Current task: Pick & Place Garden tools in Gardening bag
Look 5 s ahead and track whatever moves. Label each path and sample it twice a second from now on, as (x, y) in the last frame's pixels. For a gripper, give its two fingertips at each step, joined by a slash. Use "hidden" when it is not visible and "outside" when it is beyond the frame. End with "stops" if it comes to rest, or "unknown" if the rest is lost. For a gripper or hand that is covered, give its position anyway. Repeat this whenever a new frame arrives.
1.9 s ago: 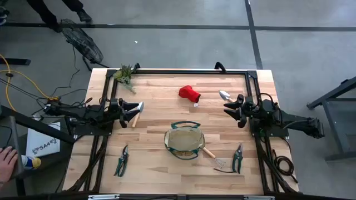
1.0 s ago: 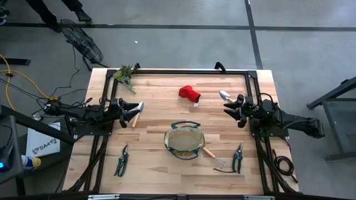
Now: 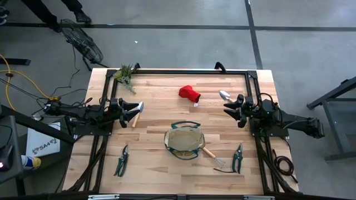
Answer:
robot's right gripper: (223, 110)/(223, 105) (223, 110)/(223, 105) (223, 110)/(223, 105) (223, 110)/(223, 105) (223, 110)/(223, 105) (223, 110)/(223, 105) (224, 112)/(223, 110) (223, 107)/(224, 105) (226, 102)/(230, 101) (230, 105)/(236, 104) (235, 119)/(241, 118)

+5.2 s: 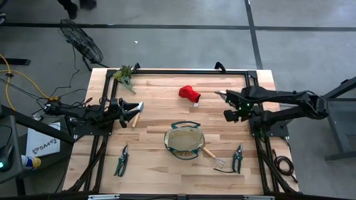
small wooden-handled trowel: (230, 99) (230, 99) (230, 99) (230, 99) (230, 99) (229, 100) (228, 100) (226, 100) (224, 100) (222, 101) (217, 98)
robot's right gripper: (235, 122)/(241, 121) (236, 117)/(241, 116) (234, 107)/(238, 104) (230, 103)/(235, 100) (229, 104)/(234, 101) (229, 104)/(233, 102) (230, 105)/(231, 104) (228, 109)/(229, 108) (223, 107)/(224, 107) (221, 107)/(222, 107) (217, 100)/(217, 100)

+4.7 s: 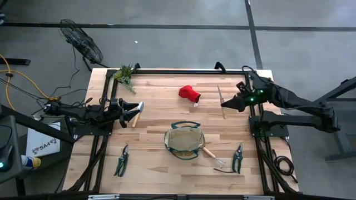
small wooden-handled trowel: (221, 102) (214, 95) (196, 94) (193, 94) (190, 93) (189, 94) stops
robot's left gripper: (139, 105)/(140, 111) (137, 102)/(137, 106) (134, 95)/(135, 104) (160, 97)/(162, 108) (179, 101)/(180, 109) (187, 104)/(186, 110) (190, 104)/(189, 110) (192, 107)/(190, 112) (192, 105)/(191, 108) stops
robot's right gripper: (221, 105)/(221, 105) (211, 98)/(212, 98) (194, 97)/(195, 97) (187, 95)/(187, 95) (188, 94)/(187, 95) (187, 97)/(187, 98) (187, 99)/(187, 100) stops

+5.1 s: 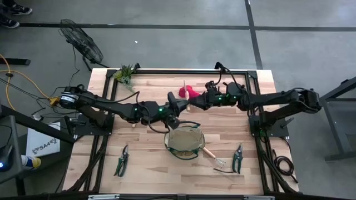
small wooden-handled trowel: (186, 96) (175, 91) (160, 99) (167, 118) (171, 135) (173, 147) (177, 155) (181, 163) (184, 167) (184, 166) (187, 168)
robot's left gripper: (191, 101)/(190, 103) (176, 88)/(177, 90) (160, 93)/(163, 95) (169, 117)/(170, 120) (169, 133)/(170, 136) (180, 149)/(182, 151) (184, 163)/(187, 166) (183, 165)/(185, 168) (183, 165)/(185, 168) (183, 165)/(185, 168) (190, 167)/(192, 170)
robot's right gripper: (188, 99)/(187, 101) (189, 99)/(188, 100) (194, 92)/(193, 92) (212, 88)/(212, 87) (216, 95)/(215, 93) (216, 101)/(215, 98) stops

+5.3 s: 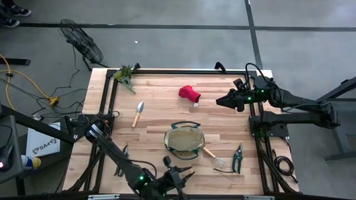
small wooden-handled trowel: (190, 171) (196, 164) (201, 156) (205, 152) (206, 153) (206, 154) (206, 154) (206, 153) (212, 147) (210, 146) (206, 153)
robot's left gripper: (193, 168)/(194, 171) (195, 158)/(196, 161) (203, 153)/(204, 156) (207, 151)/(208, 154) (207, 151)/(208, 154) (208, 149)/(210, 152) (209, 149)/(210, 152) (207, 146)/(211, 157) (192, 141)/(195, 151) (169, 126)/(172, 133) (151, 111)/(153, 117)
robot's right gripper: (216, 103)/(215, 101) (220, 119)/(217, 116) (221, 144)/(216, 136) (209, 154)/(204, 145) (207, 158)/(202, 149) (203, 156)/(201, 151) (203, 156)/(202, 153) (204, 155)/(202, 152) (208, 140)/(208, 138) (210, 136)/(211, 134) (198, 143)/(200, 141)

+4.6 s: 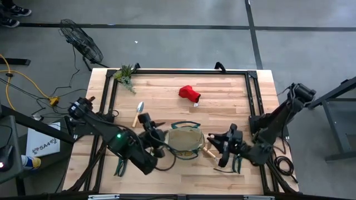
small wooden-handled trowel: (209, 146) (205, 155) (200, 164) (196, 160) (193, 153) (194, 156) (195, 159) (189, 149) (191, 145) (189, 140) (189, 138)
beige and green gardening bag: (185, 141) (185, 141) (185, 141) (185, 141) (185, 141) (185, 141) (185, 140) (185, 138) (184, 136) (182, 132) (181, 131)
robot's left gripper: (165, 122)/(167, 129) (150, 109)/(152, 115) (148, 112)/(149, 118) (147, 113)/(149, 119) (147, 113)/(149, 120) (147, 113)/(149, 120) (147, 113)/(149, 120) (147, 114)/(149, 120) (147, 113)/(149, 120) (147, 114)/(149, 120) (150, 115)/(152, 121)
robot's right gripper: (207, 138)/(208, 136) (196, 144)/(198, 142) (199, 159)/(201, 157) (188, 156)/(189, 153) (187, 147)/(189, 144) (191, 156)/(193, 154) (192, 157)/(194, 155) (185, 148)/(187, 146) (189, 142)/(191, 140) (187, 135)/(189, 133) (186, 134)/(188, 132)

